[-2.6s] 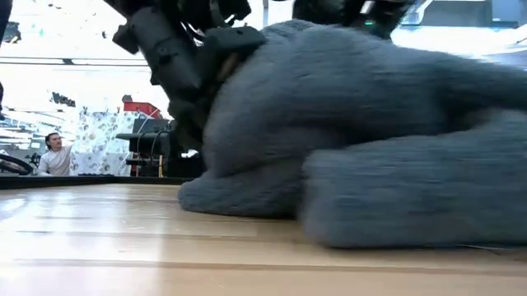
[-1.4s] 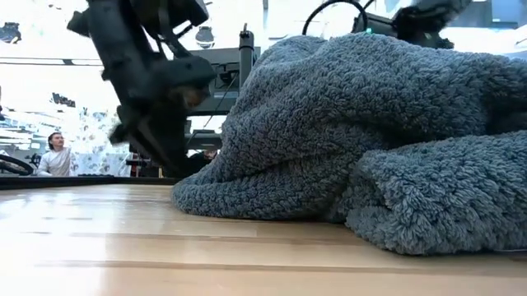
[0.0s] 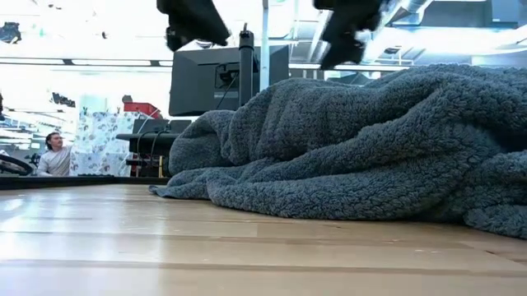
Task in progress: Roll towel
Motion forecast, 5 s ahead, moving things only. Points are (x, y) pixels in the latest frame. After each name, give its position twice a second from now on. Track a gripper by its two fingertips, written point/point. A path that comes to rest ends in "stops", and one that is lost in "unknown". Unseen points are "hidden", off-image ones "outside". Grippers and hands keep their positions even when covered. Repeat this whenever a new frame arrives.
gray fluffy towel: (375, 150) (375, 150) (375, 150) (368, 149) (358, 149) (348, 148) (307, 133) (278, 109) (268, 109) (268, 150) (268, 191)
robot's left gripper: (229, 41)/(230, 35) (209, 97)/(205, 95) (227, 125)/(219, 132) (208, 145)/(207, 146) (197, 130)/(197, 130) (184, 128)/(184, 128) (171, 75)/(171, 75) (179, 60)/(179, 60) (151, 45)/(151, 45) (69, 127)/(69, 127) outside
robot's right gripper: (322, 39)/(319, 66) (357, 32)/(361, 55) (354, 56)/(364, 76) (359, 66)/(359, 81) (369, 99)/(355, 123) (410, 143)/(404, 150) (401, 74)/(401, 74) (376, 68)/(376, 68) (392, 57)/(392, 57) (496, 102)/(495, 103) outside

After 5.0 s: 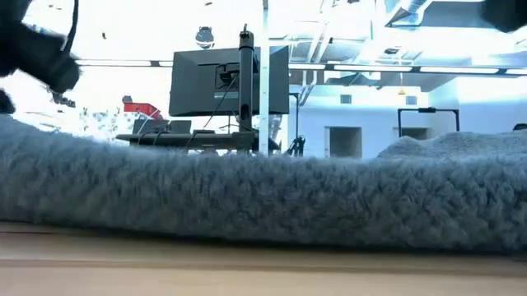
gray fluffy towel: (268, 191) (247, 169) (263, 191) (270, 197) (270, 197) (270, 197) (270, 197) (270, 197) (270, 197) (270, 197) (279, 197)
robot's left gripper: outside (79, 100)/(80, 89) outside outside (158, 146)/(166, 141) (115, 201)/(122, 200) (154, 161)/(160, 156) (148, 161)/(155, 152) (155, 157)/(164, 146) (158, 154)/(168, 142) (208, 104)/(215, 88)
robot's right gripper: outside (465, 101)/(464, 120) (455, 133)/(442, 143) (417, 137)/(407, 143) (395, 128)/(407, 140) (458, 166)/(477, 170) (434, 109)/(455, 123) (425, 146)/(433, 148) (386, 156)/(391, 167) (424, 180)/(424, 184) (421, 122)/(421, 131)

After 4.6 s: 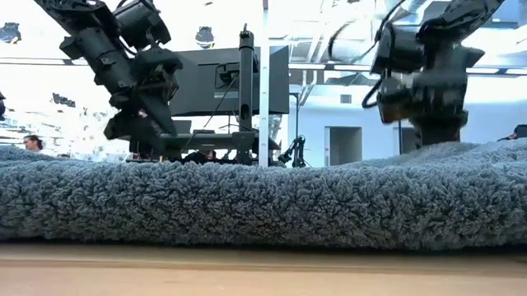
gray fluffy towel: (270, 197) (282, 197) (282, 197) (282, 197) (282, 197) (278, 196) (276, 196) (276, 196) (275, 196) (270, 198) (268, 200)
robot's left gripper: (166, 147)/(176, 133) (212, 107)/(220, 92) (260, 133)/(268, 118) (268, 144)/(274, 133) (252, 164)/(262, 155) (187, 213)/(197, 210) (218, 169)/(226, 165) (219, 164)/(225, 160) (211, 161)/(216, 157) (200, 108)/(207, 103) (223, 115)/(229, 105)
robot's right gripper: (426, 172)/(426, 174) (446, 119)/(443, 134) (445, 61)/(444, 109) (410, 161)/(419, 171) (396, 205)/(400, 208) (436, 194)/(445, 191) (409, 147)/(418, 154) (423, 175)/(430, 183) (427, 180)/(427, 180) (444, 149)/(444, 149) (420, 134)/(427, 141)

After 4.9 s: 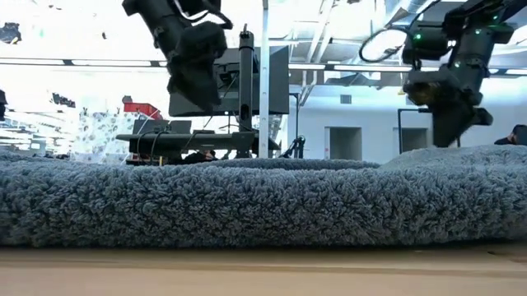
gray fluffy towel: (268, 200) (268, 200) (268, 200) (268, 200) (268, 200) (268, 197) (266, 184) stops
robot's left gripper: (213, 111)/(219, 103) (237, 164)/(240, 153) (240, 172)/(246, 159) (252, 151)/(257, 141) (221, 163)/(222, 155) (225, 173)/(226, 164) (224, 158)/(224, 158) (198, 169)/(198, 169) (214, 127)/(216, 123) (130, 162)/(123, 155) (145, 175)/(135, 169)
robot's right gripper: (434, 146)/(438, 149) (387, 106)/(389, 124) (410, 139)/(409, 154) (413, 145)/(411, 158) (415, 145)/(412, 159) (406, 144)/(404, 157) (407, 144)/(405, 157) (405, 144)/(404, 157) (398, 148)/(400, 158) (472, 125)/(464, 146) outside

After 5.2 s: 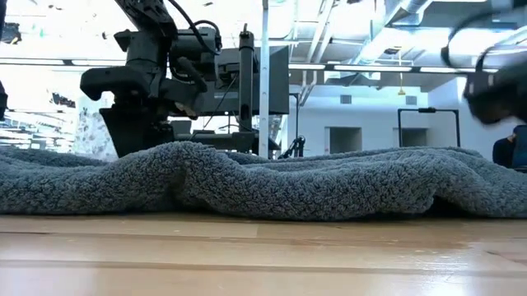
gray fluffy towel: (265, 183) (273, 183) (281, 184) (281, 188) (277, 194) stops
robot's left gripper: (138, 175)/(128, 169) (121, 174)/(114, 168) (93, 171)/(83, 168) (93, 171)/(86, 169) (148, 98)/(145, 87) (165, 94)/(164, 84) (164, 94)/(163, 85) (165, 94)/(162, 85) (163, 94)/(161, 85) (165, 94)/(163, 85) (124, 96)/(125, 87)
robot's right gripper: outside outside outside outside outside (393, 121)/(398, 141) (427, 183)/(423, 194) (422, 168)/(421, 175) (423, 153)/(423, 153) (425, 166)/(425, 167) (396, 101)/(405, 116)

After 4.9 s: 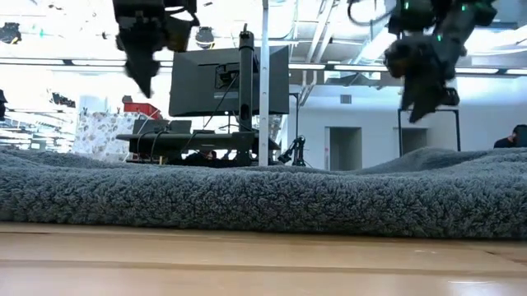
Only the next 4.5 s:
robot's left gripper: (148, 96)/(147, 87) (13, 106)/(11, 94) outside outside (22, 140)/(45, 134) (23, 174)/(47, 164) outside (97, 98)/(111, 91) (136, 164)/(148, 160) (141, 192)/(153, 190)
robot's right gripper: (401, 112)/(409, 123) (334, 121)/(341, 133) (299, 182)/(309, 188) (312, 171)/(323, 176) (230, 119)/(242, 130) (199, 170)/(212, 181) (198, 165)/(211, 177) (202, 94)/(212, 110) (149, 177)/(170, 189) (143, 193)/(166, 204)

